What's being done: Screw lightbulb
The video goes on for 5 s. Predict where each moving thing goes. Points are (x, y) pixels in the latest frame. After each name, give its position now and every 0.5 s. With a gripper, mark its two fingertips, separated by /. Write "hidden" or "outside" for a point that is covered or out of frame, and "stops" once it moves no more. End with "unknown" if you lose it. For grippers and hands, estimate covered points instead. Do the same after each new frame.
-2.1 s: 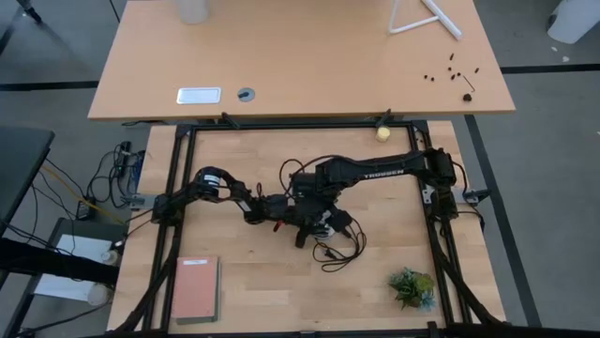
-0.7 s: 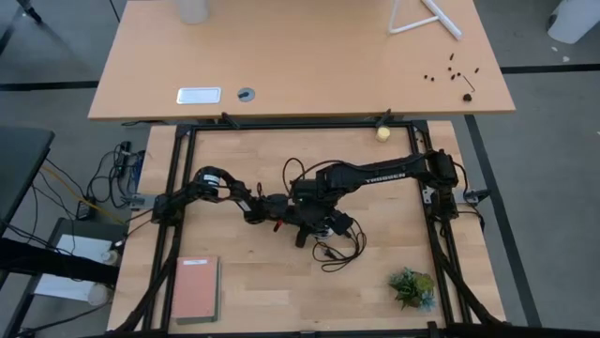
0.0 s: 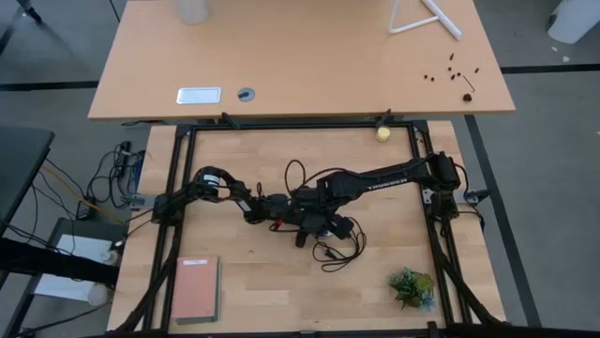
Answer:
robot's right gripper: (323, 227)/(310, 217) (321, 227)/(310, 216) (319, 226)/(311, 213) (315, 226)/(314, 211) (311, 223)/(319, 209) (311, 218)/(325, 210) (309, 219)/(324, 212) (309, 217)/(328, 207) (308, 218)/(327, 207) (305, 213)/(324, 201) (303, 210)/(316, 192)

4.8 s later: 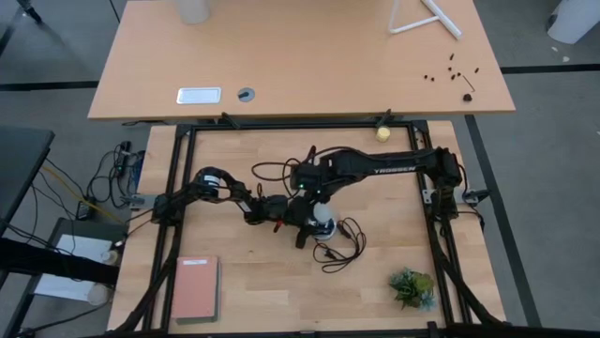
robot's right gripper: (300, 210)/(317, 196) (313, 218)/(310, 193) (331, 220)/(313, 203) (330, 220)/(311, 204) (329, 224)/(311, 208) (329, 229)/(312, 214) (325, 226)/(313, 216) (323, 228)/(313, 216) (319, 231)/(315, 216) (315, 231)/(319, 217) (311, 228)/(322, 218)

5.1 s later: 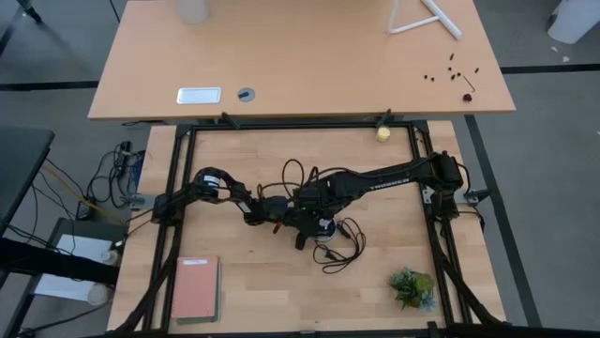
robot's right gripper: (311, 227)/(323, 218) (310, 221)/(325, 217) (307, 221)/(325, 212) (306, 220)/(324, 209) (308, 220)/(322, 206) (314, 227)/(317, 207) (322, 229)/(311, 209) (327, 227)/(310, 213) (329, 223)/(309, 214) (328, 224)/(314, 217) (325, 227)/(313, 217)

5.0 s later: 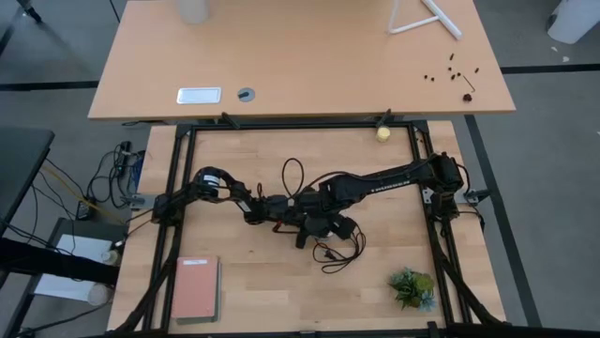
robot's right gripper: (325, 227)/(313, 217) (322, 231)/(316, 216) (317, 234)/(320, 219) (312, 225)/(324, 215) (311, 217)/(326, 215) (308, 218)/(326, 212) (309, 217)/(329, 207) (309, 222)/(324, 207) (316, 232)/(319, 210) (326, 232)/(310, 214) (329, 226)/(308, 216)

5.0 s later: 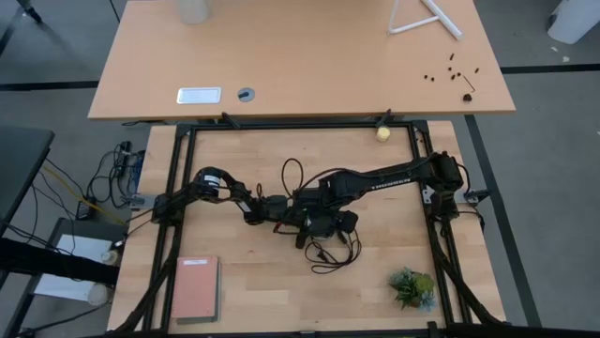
black power cord: (334, 249) (334, 249) (332, 247) (331, 245) (329, 240) stops
robot's right gripper: (329, 226)/(308, 216) (324, 227)/(310, 219) (322, 228)/(310, 217) (313, 229)/(313, 214) (308, 228)/(317, 217) (311, 232)/(320, 220) (322, 236)/(331, 223) (318, 230)/(326, 218) (314, 223)/(322, 210) (314, 225)/(323, 212) (313, 221)/(327, 213)

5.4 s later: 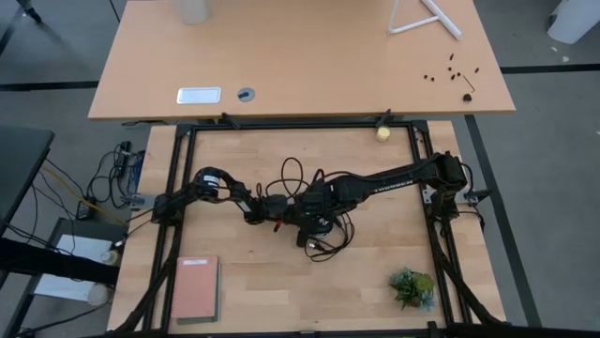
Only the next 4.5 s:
robot's right gripper: (312, 221)/(326, 215) (308, 224)/(325, 209) (314, 222)/(328, 204) (316, 224)/(325, 202) (322, 226)/(311, 204) (322, 228)/(309, 208) (320, 230)/(310, 210) (317, 228)/(313, 210) (315, 228)/(319, 213) (311, 224)/(325, 217)

